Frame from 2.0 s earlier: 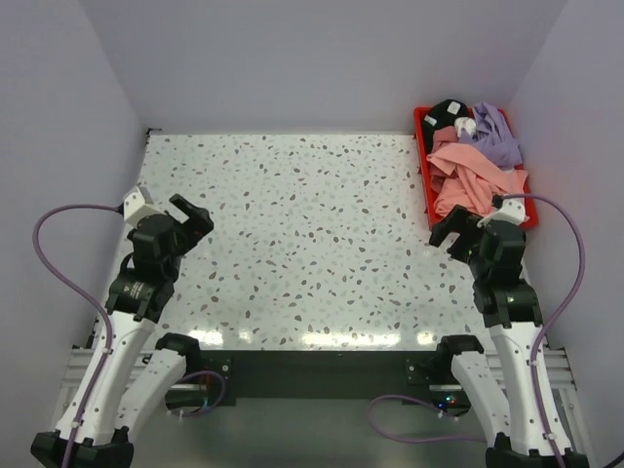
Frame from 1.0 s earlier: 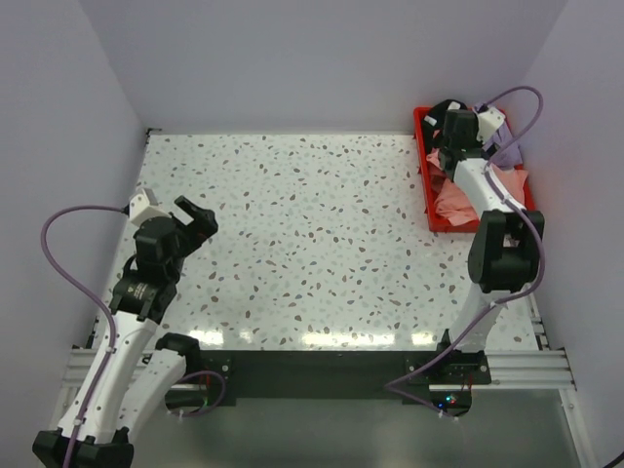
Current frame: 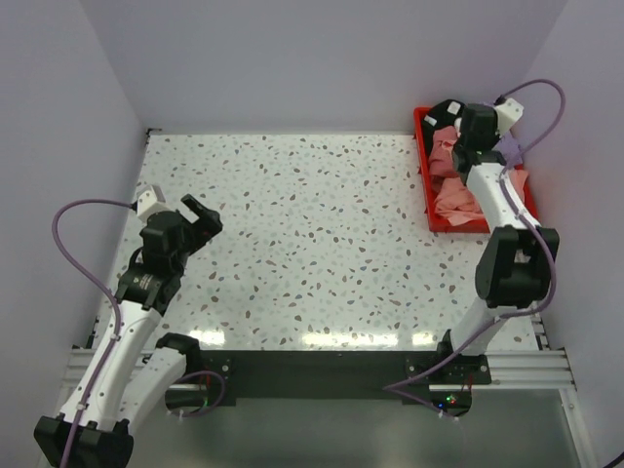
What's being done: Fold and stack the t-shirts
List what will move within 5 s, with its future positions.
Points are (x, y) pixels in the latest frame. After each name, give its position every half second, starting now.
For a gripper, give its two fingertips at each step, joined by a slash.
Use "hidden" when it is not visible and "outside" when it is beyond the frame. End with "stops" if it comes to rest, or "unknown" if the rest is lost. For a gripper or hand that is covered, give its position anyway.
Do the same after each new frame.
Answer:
salmon pink t-shirt: (474, 191) (461, 156) (365, 118) (271, 214) (292, 253) stops
robot's left gripper: (189, 233)/(216, 213) (192, 232)/(219, 213) (196, 231)/(223, 212) (196, 239)/(222, 219) (203, 269)/(229, 249) (223, 275)/(243, 261) (231, 282)/(253, 270) (241, 275)/(246, 273) (239, 265)/(241, 264) (235, 260)/(239, 258) (237, 256)/(237, 256)
robot's right gripper: (473, 143)/(475, 144) (464, 70)/(466, 71) (373, 6)/(376, 5) (340, 105)/(342, 105) (370, 196)/(402, 202) (376, 209)/(408, 214) (374, 211)/(406, 215) (375, 211)/(407, 215) (375, 214)/(407, 217) (375, 217)/(407, 219) (372, 220)/(403, 220)

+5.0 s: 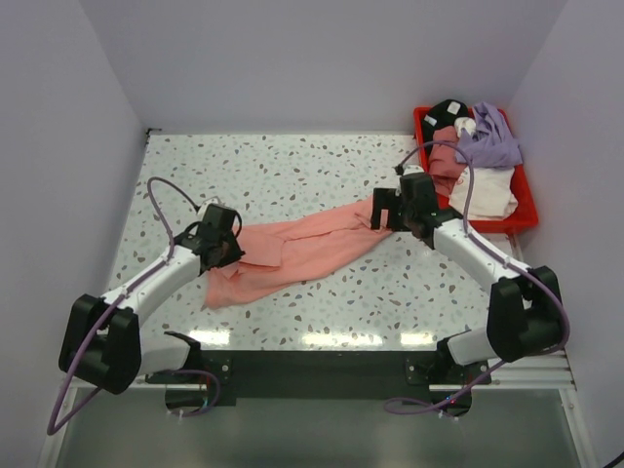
salmon pink t-shirt: (290, 254) (290, 254) (290, 254) (291, 254) (291, 254) (291, 253) (291, 252) (291, 251) (291, 250) (292, 241) (300, 200)
robot's left gripper: (237, 255)/(237, 255) (229, 238)/(229, 238) (233, 247)/(233, 247) (242, 231)/(254, 228) (222, 231)/(250, 219) (217, 248)/(242, 235) (233, 232)/(233, 231) (228, 229)/(234, 225) (230, 237)/(238, 233) (227, 218)/(227, 218) (190, 172)/(190, 172)
robot's right gripper: (371, 220)/(403, 221) (351, 213)/(379, 208) (377, 212)/(379, 212) (377, 217)/(379, 216) (377, 218)/(379, 217) (377, 218)/(379, 218) (380, 217)/(382, 217) (385, 215)/(387, 215) (386, 217)/(388, 217) (393, 212)/(395, 211) (432, 170)/(436, 170)

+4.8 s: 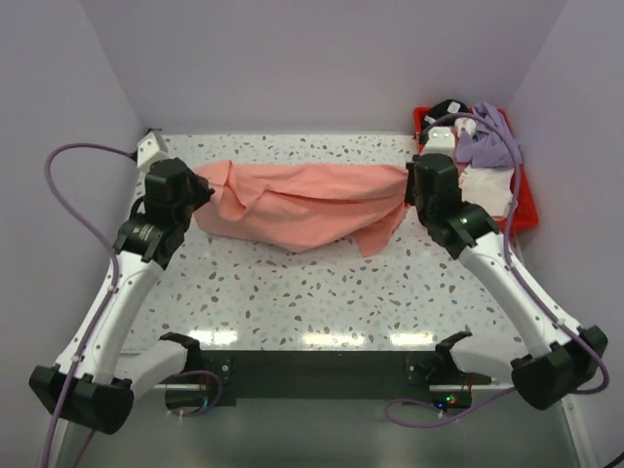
salmon pink t-shirt: (302, 203) (294, 194) (290, 211) (288, 221) (286, 214) stops
robot's left gripper: (204, 180)/(204, 180) (134, 157)/(134, 157) (180, 117)/(180, 117) (199, 177)/(228, 164) (191, 266)/(218, 246) (194, 306)/(219, 282) (195, 304)/(214, 286) (192, 293)/(204, 281) (202, 274)/(202, 274) (208, 276)/(208, 276) (208, 272)/(208, 272)
robot's right gripper: (416, 179)/(418, 179) (472, 155)/(476, 155) (427, 147)/(430, 147) (379, 184)/(411, 183) (387, 210)/(420, 215) (386, 212)/(418, 218) (386, 213)/(418, 218) (386, 213)/(419, 218) (387, 217)/(419, 223) (390, 245)/(422, 252) (390, 258)/(411, 264)

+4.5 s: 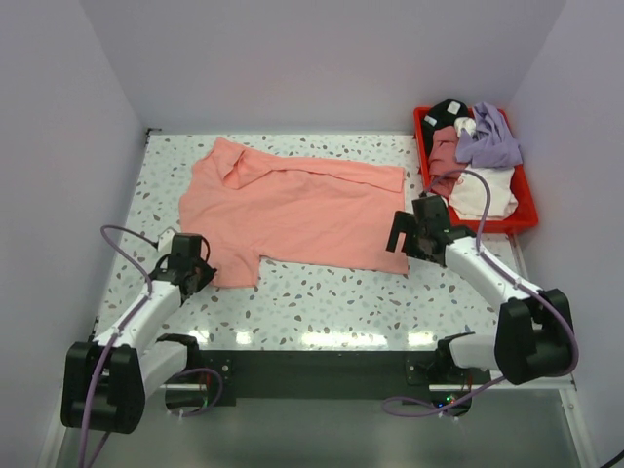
salmon pink t-shirt: (286, 213) (286, 213) (286, 213) (286, 213) (276, 195) (265, 202) (268, 222) (283, 247) (292, 246) (291, 245) (291, 252)
robot's left gripper: (208, 275)/(208, 275) (208, 272)/(208, 272) (207, 272)/(207, 272) (207, 269)/(207, 269) (171, 188)/(171, 188) (32, 123)/(32, 123) (45, 53)/(45, 53) (207, 121)/(207, 121) (224, 147)/(224, 147) (211, 163)/(211, 163) (201, 199)/(201, 199)
robot's right gripper: (390, 247)/(421, 254) (390, 258)/(411, 264) (393, 265)/(407, 269) (398, 265)/(398, 265) (420, 191)/(420, 192) (490, 148)/(490, 148) (485, 139)/(486, 139) (409, 168)/(409, 168) (393, 173)/(394, 173) (397, 172)/(397, 172) (403, 173)/(403, 173)

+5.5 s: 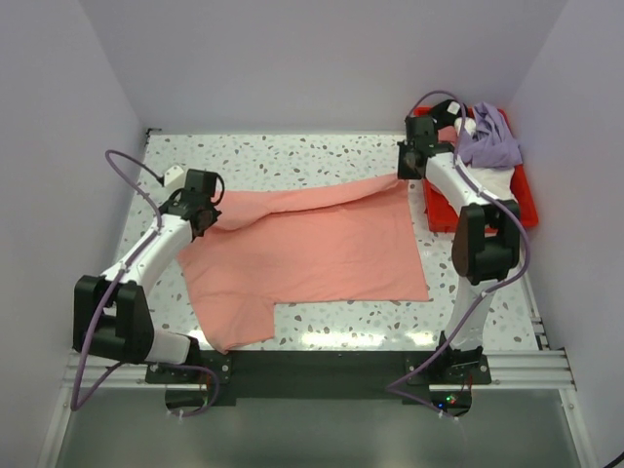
robot's left gripper: (204, 219)/(204, 219) (202, 228)/(202, 228) (205, 228)/(205, 228) (212, 212)/(212, 212) (215, 211)/(215, 211) (217, 210)/(217, 210) (217, 213)/(217, 213) (210, 233)/(210, 233) (213, 257)/(214, 256) (197, 255)/(223, 233) (210, 225)/(236, 208)
robot's right gripper: (406, 176)/(406, 176) (407, 178)/(410, 178) (387, 175)/(416, 175) (285, 228)/(309, 212) (244, 247)/(257, 236) (242, 236)/(252, 228) (248, 232)/(250, 230) (251, 235)/(253, 233) (257, 245)/(262, 239) (258, 243)/(281, 222) (335, 193)/(365, 189)

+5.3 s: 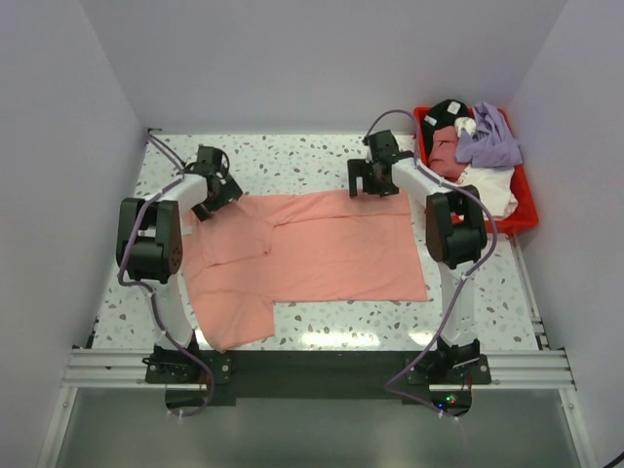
salmon pink t-shirt: (292, 256) (289, 237) (285, 226) (281, 222) (281, 222) (281, 222) (281, 222) (281, 220) (281, 220) (281, 224) (282, 228)
robot's left gripper: (210, 216)/(235, 199) (210, 196)/(233, 180) (209, 177)/(233, 162) (190, 214)/(216, 193) (206, 297)/(232, 275) (207, 302)/(230, 279) (215, 286)/(219, 283) (217, 280)/(217, 280) (213, 280)/(213, 280) (210, 283)/(210, 283) (205, 292)/(205, 292)
robot's right gripper: (352, 195)/(381, 194) (357, 179)/(384, 181) (355, 169)/(381, 170) (362, 179)/(391, 182) (361, 208)/(391, 210) (363, 211)/(393, 213) (370, 233)/(401, 236) (382, 265)/(414, 270) (386, 270)/(405, 274) (392, 270)/(395, 270) (399, 281)/(400, 281)

